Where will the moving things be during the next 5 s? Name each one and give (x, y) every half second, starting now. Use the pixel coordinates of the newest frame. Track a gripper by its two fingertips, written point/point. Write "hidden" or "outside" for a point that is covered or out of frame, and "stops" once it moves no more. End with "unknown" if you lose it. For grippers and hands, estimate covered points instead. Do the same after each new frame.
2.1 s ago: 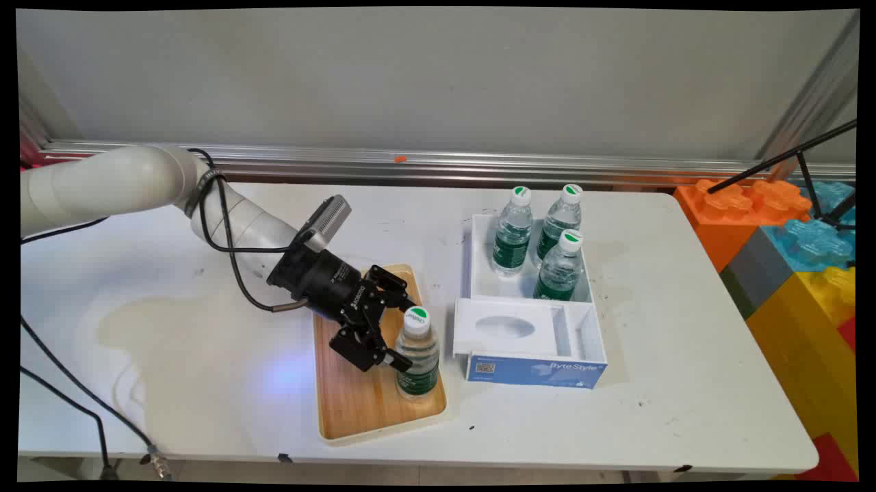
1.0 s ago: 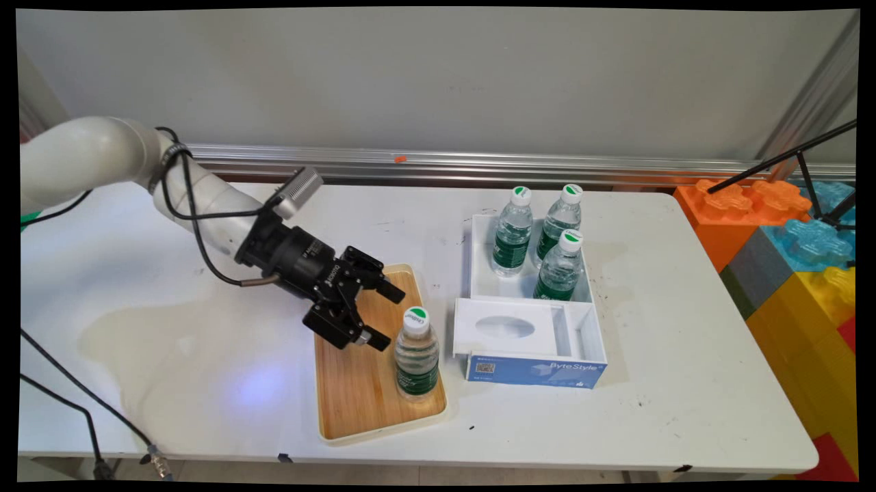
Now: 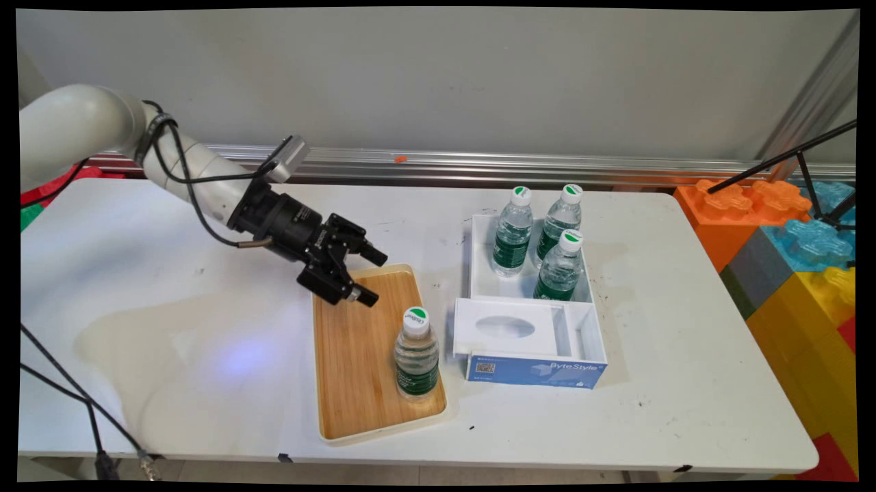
black robot gripper: (375, 301)/(383, 260) (393, 279)/(397, 241) (411, 258)/(410, 222) (430, 237)/(424, 205) (453, 229)/(445, 198) (472, 231)/(462, 201) (485, 236)/(475, 206) (496, 239)/(485, 210) (504, 239)/(493, 210) (513, 238)/(501, 209) (518, 237)/(506, 210)

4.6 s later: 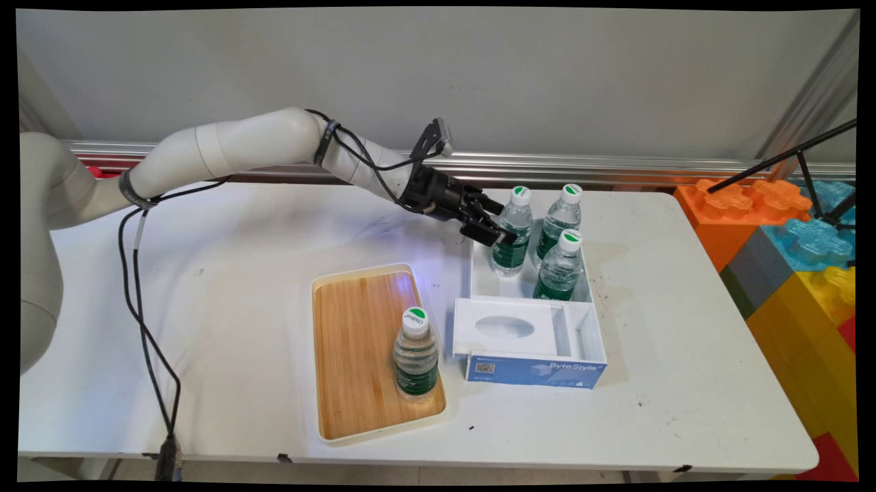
clear water bottle with green label: (512, 234) (514, 232) (516, 231) (518, 226) (521, 215) (524, 205) (514, 203) (493, 208) (473, 214) (455, 223) (437, 232)
black robot gripper: (515, 238)/(502, 209) (518, 236)/(506, 210) (522, 235)/(511, 211) (525, 230)/(514, 208) (527, 220)/(517, 198) (530, 210)/(520, 188) (520, 208)/(511, 185) (499, 213)/(492, 189) (478, 219)/(472, 194) (459, 228)/(454, 202) (441, 236)/(437, 210)

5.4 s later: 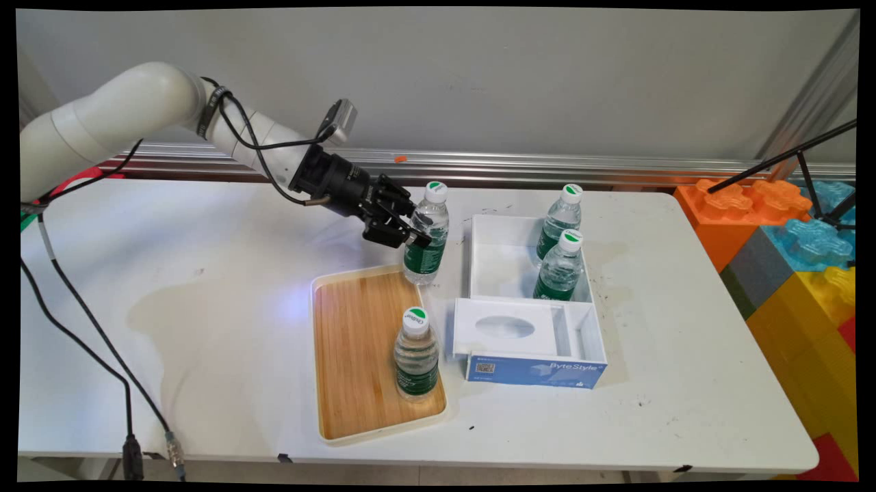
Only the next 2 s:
clear water bottle with green label: (426, 236) (413, 242) (404, 245) (398, 248) (393, 250)
black robot gripper: (428, 242)/(426, 215) (416, 247)/(414, 220) (406, 251)/(405, 224) (399, 253)/(398, 226) (395, 255)/(395, 228)

